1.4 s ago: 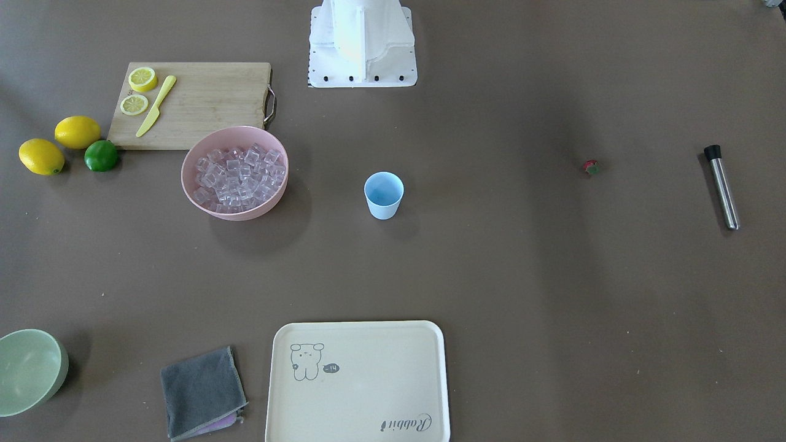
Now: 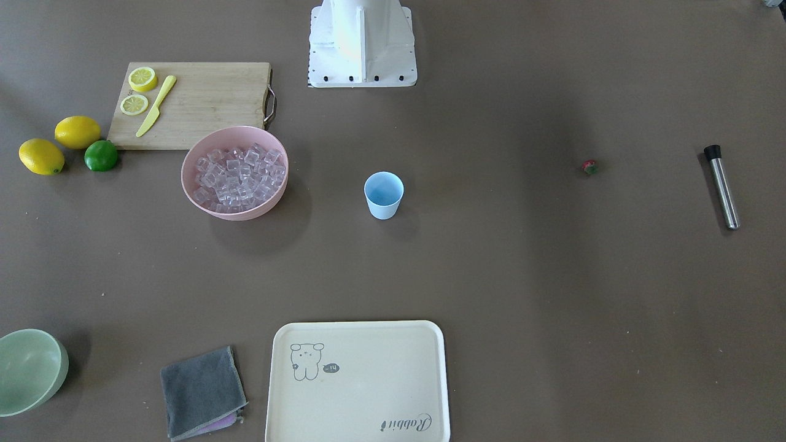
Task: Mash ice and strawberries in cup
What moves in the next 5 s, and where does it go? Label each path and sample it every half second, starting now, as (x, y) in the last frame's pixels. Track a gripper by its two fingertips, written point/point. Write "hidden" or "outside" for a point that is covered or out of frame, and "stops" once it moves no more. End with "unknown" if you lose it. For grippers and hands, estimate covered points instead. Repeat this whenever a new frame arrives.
robot's right gripper: outside outside (112, 170)/(51, 177) (195, 157)/(141, 162) (237, 153)/(189, 154) (255, 153)/(212, 152) (265, 153)/(225, 151) (260, 161)/(222, 159) (253, 164)/(228, 161) (259, 158)/(235, 154) (256, 159)/(234, 156)

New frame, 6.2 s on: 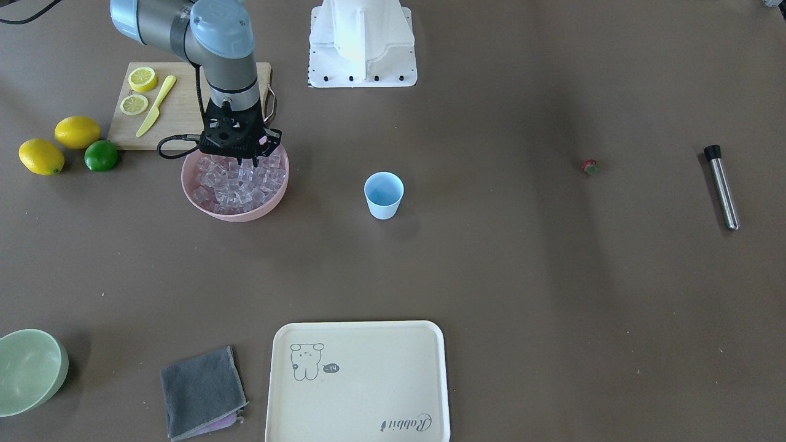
clear ice cube: (247, 163) (290, 173) (334, 183) (361, 186) (374, 182) (386, 178) (386, 190) (386, 201) stops
robot's right gripper: (253, 166)/(241, 165) (280, 160)/(267, 161) (342, 183)/(328, 183) (377, 195)/(364, 196) (388, 189)/(375, 191) (392, 181)/(376, 182) (377, 182)/(352, 184) (300, 169)/(274, 167) (269, 172)/(243, 163) (270, 166)/(247, 157) (279, 162)/(257, 154)

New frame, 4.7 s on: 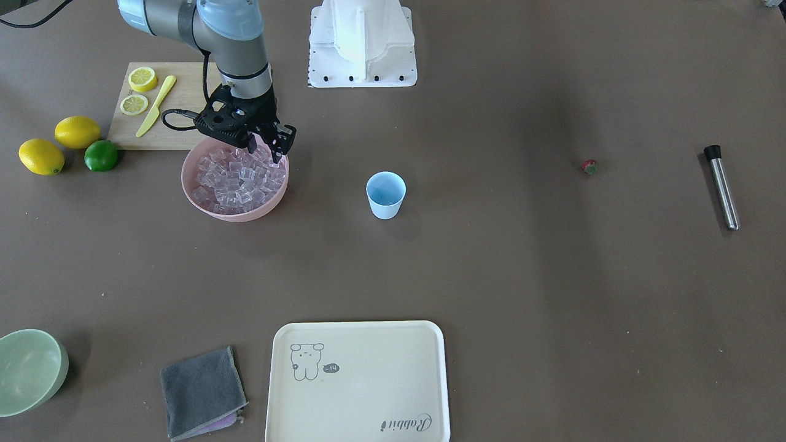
clear ice cube: (270, 157) (269, 159) (268, 161) (275, 164) (290, 166) (300, 168) hidden hidden hidden (386, 200) (386, 200)
robot's right gripper: (275, 163)/(253, 154) (278, 164)/(258, 156) (276, 169)/(259, 163) (270, 169)/(261, 165) (279, 162)/(269, 159) (340, 188)/(329, 184) (377, 197)/(366, 196) (385, 198)/(374, 197) (391, 203)/(375, 202) (390, 198)/(358, 196) (298, 185)/(267, 181)

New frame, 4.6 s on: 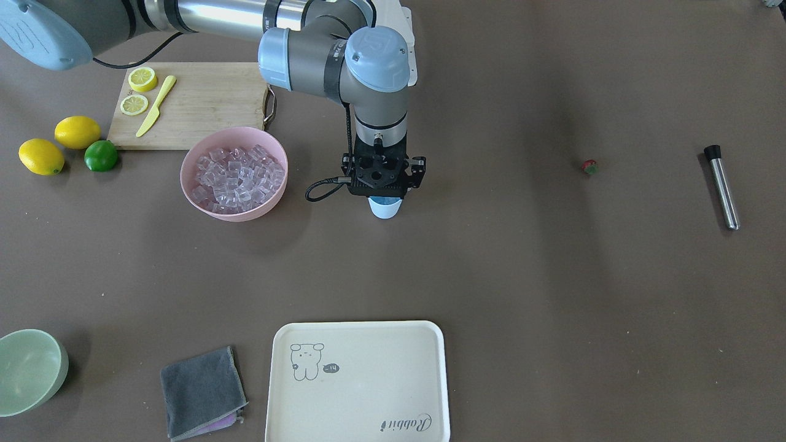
clear ice cube: (247, 172) (247, 172) (247, 172) (247, 172) (247, 173) (248, 175) (248, 175) (249, 175) (281, 180) (340, 190) (395, 200)
robot's right gripper: (383, 198)/(351, 196) (288, 182)/(257, 178) (262, 167)/(233, 163) (264, 170)/(236, 167) (257, 179)/(232, 176) (258, 179)/(234, 176) (255, 179)/(239, 177) (250, 180)/(239, 178) (283, 179)/(271, 178) (360, 194)/(348, 193) (401, 205)/(389, 203)

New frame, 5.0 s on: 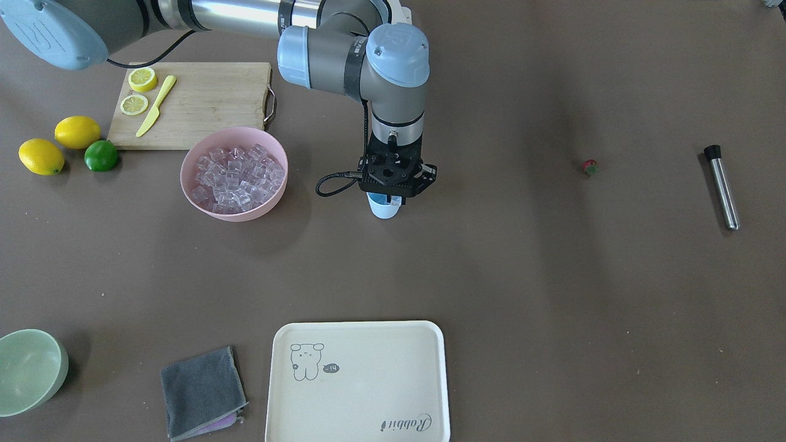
robot's left gripper: outside outside outside outside outside outside (726, 183)/(680, 179) (686, 179)/(643, 170) (676, 186)/(635, 178) (656, 187)/(616, 181) (619, 178)/(580, 173)
robot's right gripper: (400, 205)/(389, 203) (397, 203)/(386, 201) (389, 198)/(378, 196) (394, 185)/(361, 181) (303, 180)/(253, 180) (178, 210)/(119, 216) (62, 220)/outside outside outside outside outside

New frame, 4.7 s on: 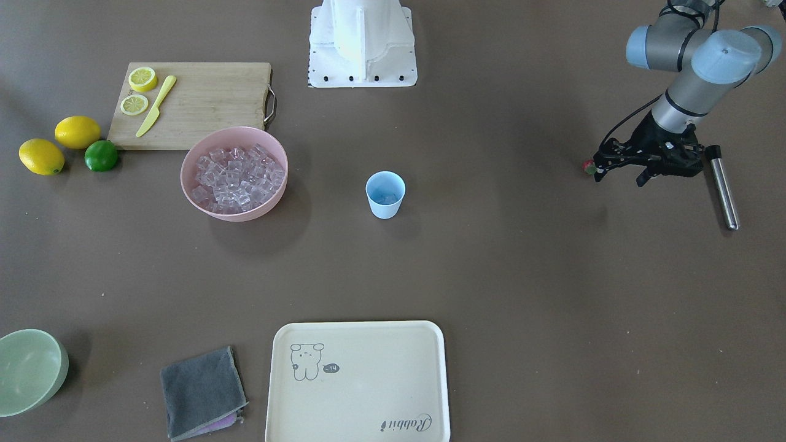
red strawberry: (591, 167) (591, 167) (591, 167) (591, 167) (556, 168) (520, 168) (478, 172) (436, 176) (395, 180) (391, 184) (387, 189)
robot's left gripper: (637, 184)/(598, 179) (612, 175)/(574, 171) (605, 173)/(570, 168) (596, 170)/(583, 169) (586, 167)/(573, 166) (527, 171)/(512, 170) (459, 161)/(444, 161) (414, 173)/(398, 172) (400, 182)/(385, 182) (400, 183)/(384, 183) (407, 181)/(373, 180)

